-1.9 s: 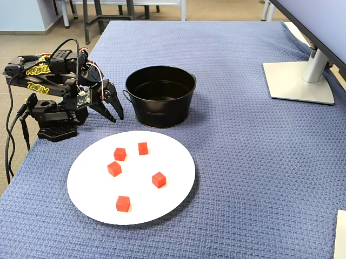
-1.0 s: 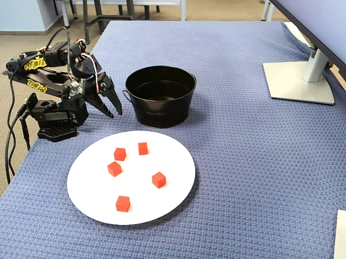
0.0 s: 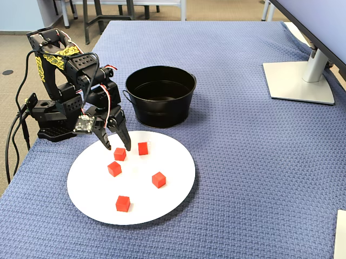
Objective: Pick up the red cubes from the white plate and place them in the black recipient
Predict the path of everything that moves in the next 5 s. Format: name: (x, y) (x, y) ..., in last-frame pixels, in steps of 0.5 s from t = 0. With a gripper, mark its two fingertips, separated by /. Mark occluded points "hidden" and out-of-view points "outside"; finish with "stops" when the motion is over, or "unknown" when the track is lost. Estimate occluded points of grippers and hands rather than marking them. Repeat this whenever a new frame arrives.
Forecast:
red cube: (120, 154) (119, 154) (123, 133) (143, 79) (151, 92) (154, 98) (154, 98) (154, 98) (154, 98) (154, 98) (147, 98)
red cube: (143, 148) (143, 148) (143, 148) (143, 148) (143, 148) (143, 148) (143, 148) (139, 149) (138, 121) (151, 74) hidden
gripper: (113, 152)/(123, 153) (114, 158)/(121, 158) (119, 139)/(121, 139) (145, 74)/(147, 73) (140, 103)/(155, 97) (135, 145)/(149, 141) (136, 153)/(148, 150) (134, 156)/(140, 155) (137, 130)/(139, 130) (151, 76)/(157, 71) (133, 121)/(148, 114)

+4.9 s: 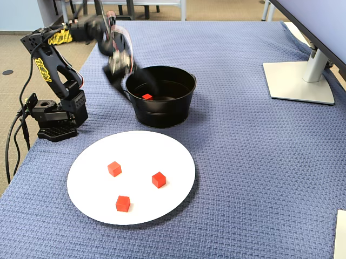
red cube: (114, 169) (114, 169) (114, 169) (113, 170) (119, 148) (135, 106) (149, 88) (154, 101) stops
gripper: (139, 105)/(155, 97) (111, 157)/(125, 150) (106, 168)/(118, 160) (107, 177)/(118, 170) (118, 178)/(120, 177) (135, 107)/(137, 106) (145, 83)/(159, 74) (131, 140)/(147, 134) (141, 166)/(155, 160) (150, 180)/(161, 173) (151, 191)/(161, 185)

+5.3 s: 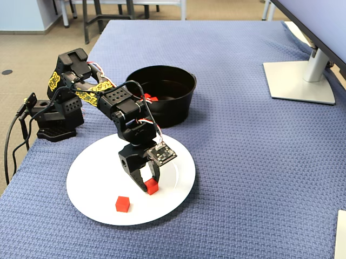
red cube: (151, 186) (155, 152) (159, 117) (160, 97) stops
gripper: (150, 192)/(151, 191) (155, 131)/(157, 130) (160, 77)/(163, 74) (151, 110)/(167, 99) (115, 171)/(129, 161) (110, 192)/(124, 183) (113, 191)/(129, 187) (115, 198)/(131, 197) (118, 205)/(131, 204) (116, 209)/(125, 209) (115, 209)/(121, 209)

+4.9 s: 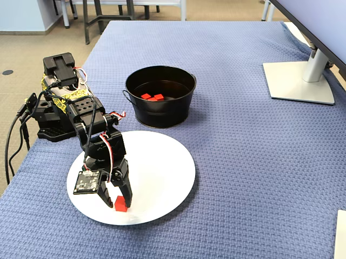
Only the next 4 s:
red cube: (159, 99) (159, 99) (159, 99) (159, 99) (161, 99) (171, 100) (177, 101) stops
red cube: (121, 204) (119, 203) (123, 184) (131, 153) (139, 124) (150, 106) (156, 96) stops
gripper: (115, 209)/(121, 209) (115, 209)/(120, 209) (114, 209)/(118, 208) (113, 203)/(115, 203) (146, 117)/(148, 116) (156, 77)/(162, 72) (138, 104)/(147, 99) (116, 135)/(116, 134) (118, 135)/(118, 135)

